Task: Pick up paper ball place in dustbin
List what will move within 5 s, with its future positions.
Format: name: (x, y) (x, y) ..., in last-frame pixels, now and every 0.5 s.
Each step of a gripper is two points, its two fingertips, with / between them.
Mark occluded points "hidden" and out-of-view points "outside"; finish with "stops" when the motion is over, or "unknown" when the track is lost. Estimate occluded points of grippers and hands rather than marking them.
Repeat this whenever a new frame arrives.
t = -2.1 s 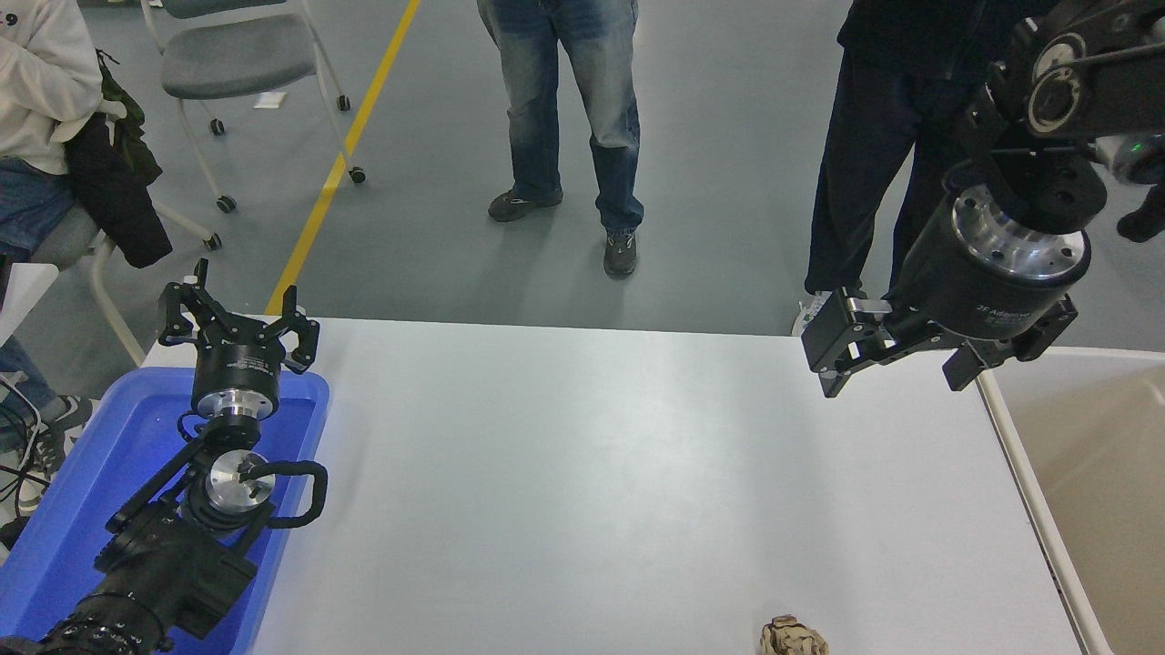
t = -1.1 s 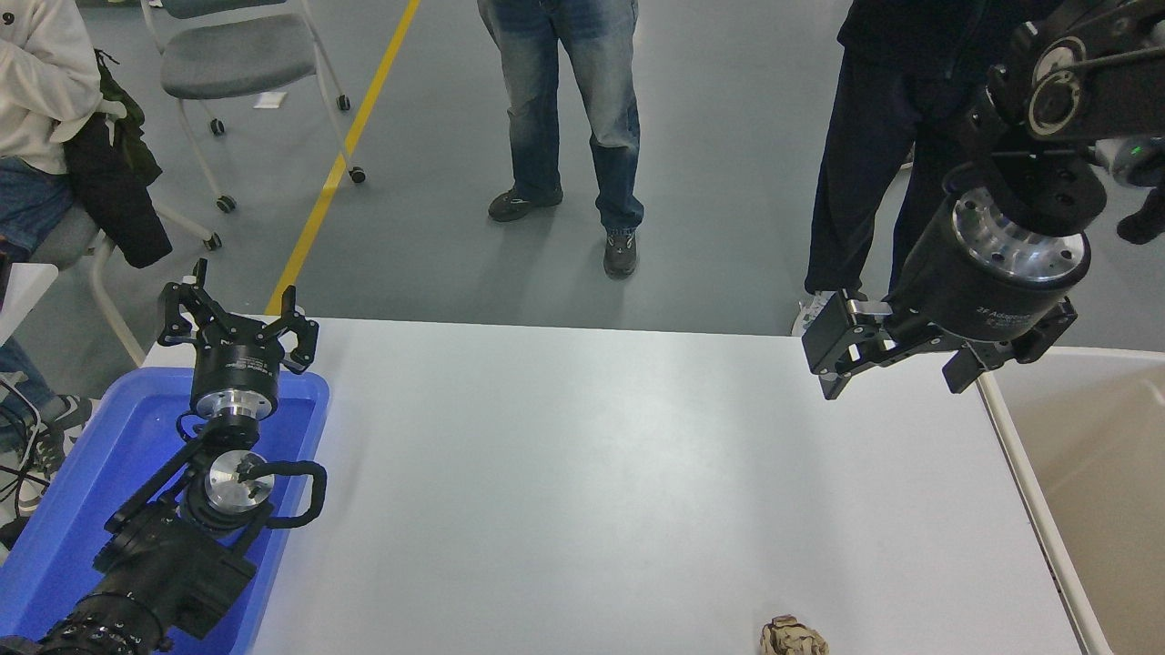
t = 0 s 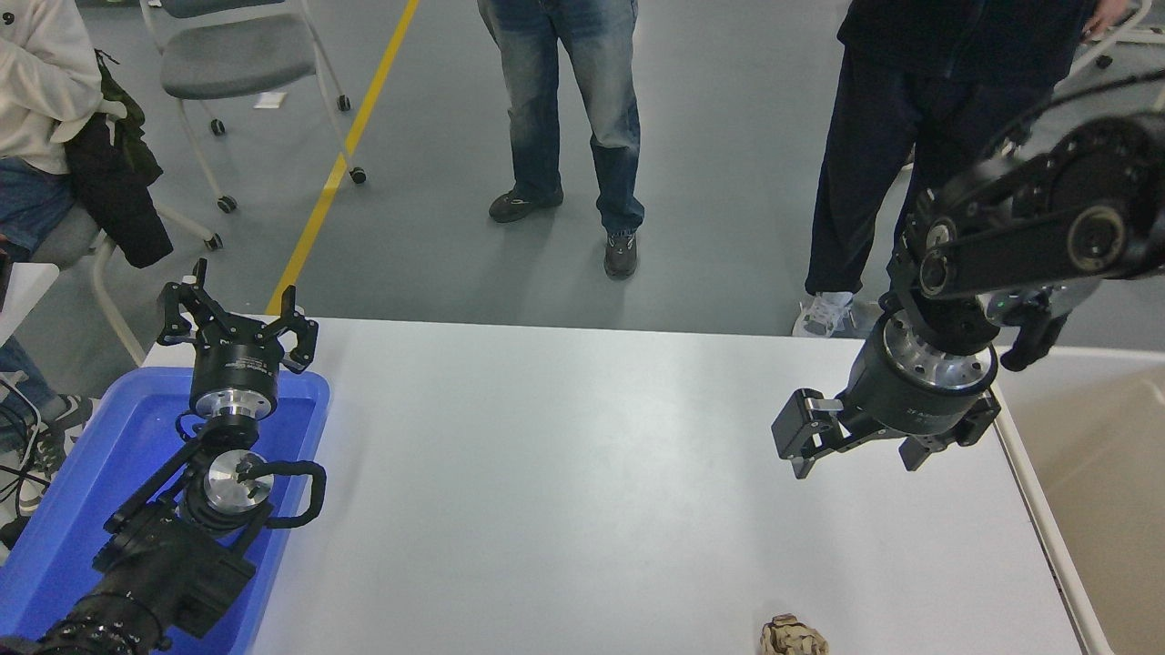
crumpled brown paper ball: (794, 639) (794, 639) (794, 639) (794, 639) (794, 639) hidden hidden (805, 627) (855, 571) (934, 475) (1008, 384)
robot's right gripper: (805, 465)/(907, 460) (772, 561)/(864, 556) (741, 623)/(827, 620) (737, 633)/(819, 630) (753, 637)/(834, 632) (770, 649)/(845, 643) outside (807, 651)/(807, 651) (856, 566)/(856, 566) (933, 454)/(933, 454) (1001, 387)/(1001, 387)

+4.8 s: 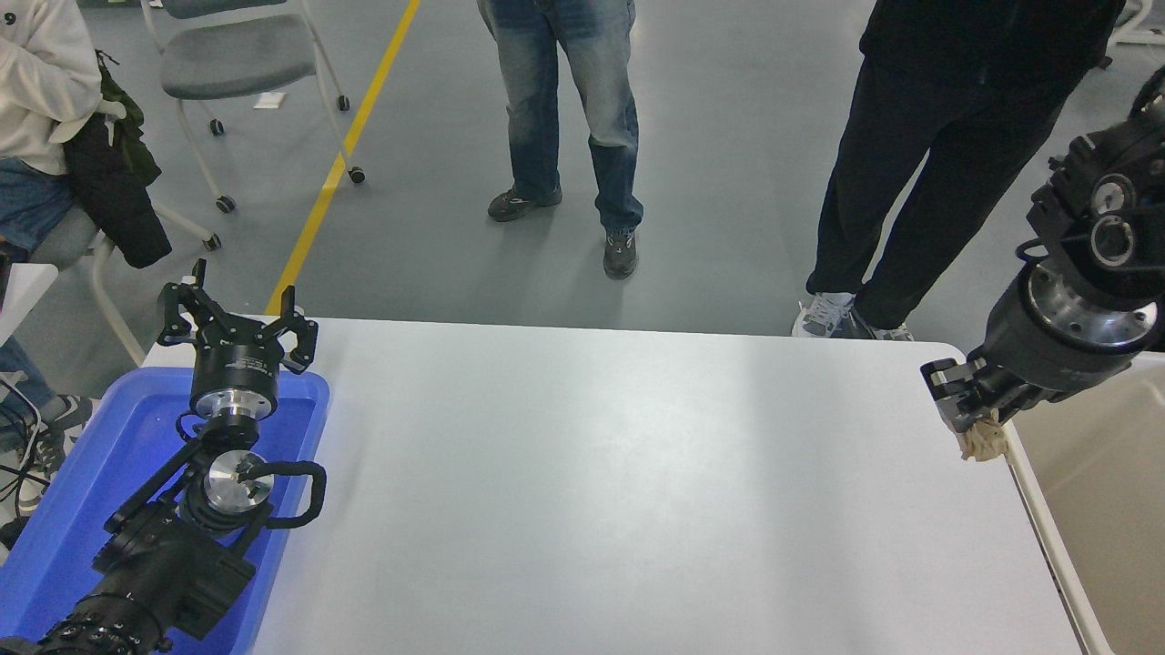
crumpled brown paper ball: (983, 435) (1050, 300) hidden hidden hidden hidden (1138, 502) hidden hidden hidden hidden
robot's right gripper: (977, 416)/(977, 416) (1070, 262)/(1070, 262) outside outside outside outside outside/(1143, 533) outside/(1146, 528) outside/(1162, 460) (1130, 253)/(1108, 330) (989, 164)/(953, 240)

